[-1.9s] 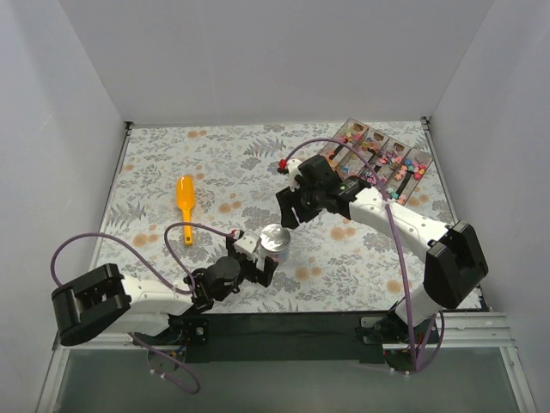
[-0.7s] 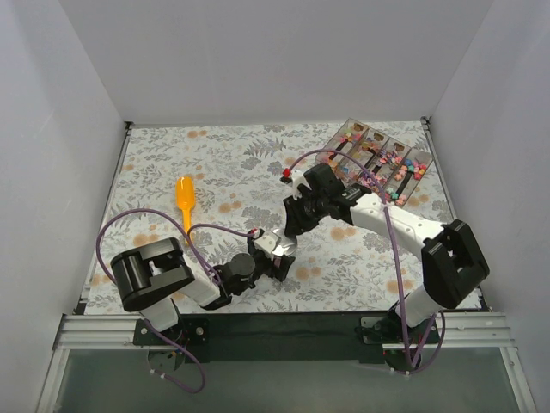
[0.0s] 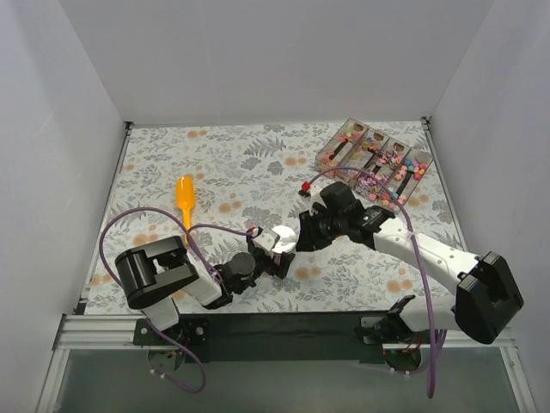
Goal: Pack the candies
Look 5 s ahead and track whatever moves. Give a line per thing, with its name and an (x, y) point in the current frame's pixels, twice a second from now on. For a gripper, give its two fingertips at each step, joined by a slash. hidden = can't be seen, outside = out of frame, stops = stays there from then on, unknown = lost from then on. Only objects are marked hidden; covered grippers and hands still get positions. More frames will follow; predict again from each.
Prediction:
robot's right gripper: (296, 248)/(300, 246) (285, 233)/(290, 228) (290, 232)/(291, 231) (292, 234)/(292, 233) (303, 290)/(303, 290) (287, 224)/(292, 221) (284, 227)/(286, 225) (292, 232)/(292, 231) (300, 270)/(301, 269) (300, 239)/(306, 237) (284, 226)/(289, 223)

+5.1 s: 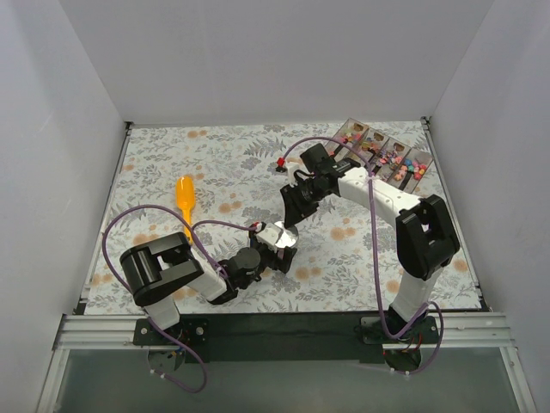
clear candy jar with silver lid: (285, 239) (286, 239) (287, 239) (286, 239) (281, 242) (280, 245) (280, 247) (276, 248) (273, 251) (272, 252) (272, 244)
robot's left gripper: (275, 235)/(297, 249) (277, 235)/(298, 250) (275, 233)/(297, 246) (275, 233)/(297, 246) (271, 236)/(294, 252) (257, 245)/(282, 259) (265, 246)/(288, 258) (263, 248)/(286, 259) (262, 253)/(283, 262) (258, 252)/(279, 261) (262, 239)/(284, 251)
robot's right gripper: (284, 226)/(289, 223) (292, 230)/(294, 228) (308, 280)/(309, 279) (291, 226)/(293, 225) (280, 238)/(282, 237) (280, 235)/(282, 234) (284, 235)/(287, 233) (282, 243)/(293, 237) (279, 242)/(291, 238) (288, 236)/(303, 238) (284, 224)/(296, 236)

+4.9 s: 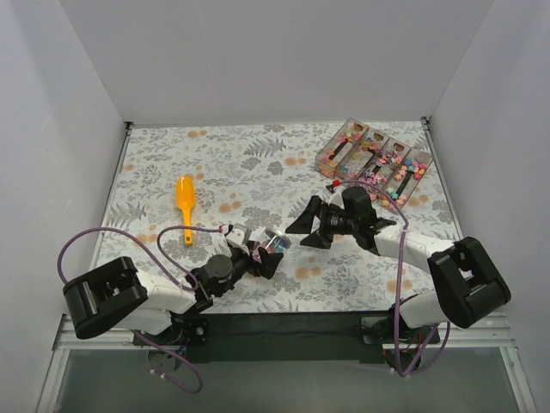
clear candy jar with silver lid: (272, 244) (275, 242) (276, 239) (277, 237) (276, 241) (273, 245) (274, 247) (275, 246) (276, 244) (275, 241) (279, 218)
robot's left gripper: (260, 242)/(282, 253) (263, 236)/(286, 249) (266, 235)/(288, 247) (267, 233)/(289, 245) (267, 236)/(289, 248) (263, 241)/(284, 254) (261, 242)/(284, 255) (260, 241)/(284, 252) (266, 243)/(287, 254) (264, 242)/(285, 253) (267, 216)/(290, 222)
robot's right gripper: (286, 230)/(300, 241) (283, 225)/(293, 238) (280, 225)/(289, 237) (280, 224)/(288, 234) (280, 227)/(289, 235) (278, 232)/(286, 239) (279, 234)/(287, 239) (284, 231)/(289, 234) (282, 223)/(289, 224) (290, 237)/(302, 237) (293, 261)/(295, 261)

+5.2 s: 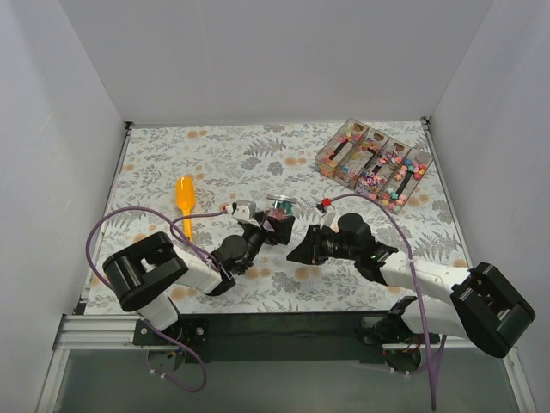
clear candy jar with silver lid: (280, 210) (278, 211) (276, 211) (278, 210) (280, 215) (280, 227) (279, 242) (288, 249) (287, 249) (277, 255) (268, 259)
robot's left gripper: (270, 210)/(293, 215) (269, 212)/(292, 216) (267, 214)/(289, 217) (271, 211)/(293, 217) (273, 215)/(294, 223) (270, 226)/(289, 237) (275, 236)/(293, 254) (280, 241)/(297, 262) (278, 240)/(296, 258) (270, 246)/(289, 266) (260, 250)/(281, 268)
robot's right gripper: (287, 255)/(289, 255) (283, 243)/(284, 243) (286, 235)/(287, 235) (280, 240)/(282, 241) (284, 231)/(286, 232) (292, 235)/(296, 236) (295, 228)/(302, 225) (282, 234)/(288, 232) (265, 252)/(269, 249) (260, 261)/(263, 259) (258, 267)/(261, 266)

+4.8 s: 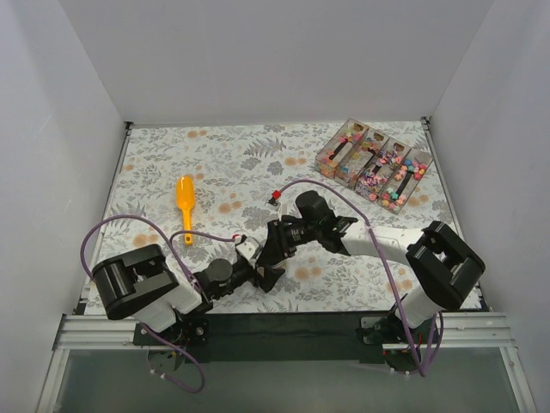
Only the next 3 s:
clear candy jar with silver lid: (271, 259) (265, 260) (261, 261) (260, 263) (260, 263) (260, 262) (262, 258)
robot's left gripper: (265, 249)/(284, 268) (255, 252)/(277, 269) (254, 257)/(274, 277) (253, 256)/(272, 276) (250, 236)/(271, 258) (232, 208)/(260, 224) (192, 198)/(229, 199)
robot's right gripper: (258, 266)/(261, 264) (258, 268)/(262, 267) (258, 270)/(261, 269) (255, 268)/(260, 268) (254, 267)/(259, 267) (253, 265)/(259, 264) (285, 229)/(303, 224)

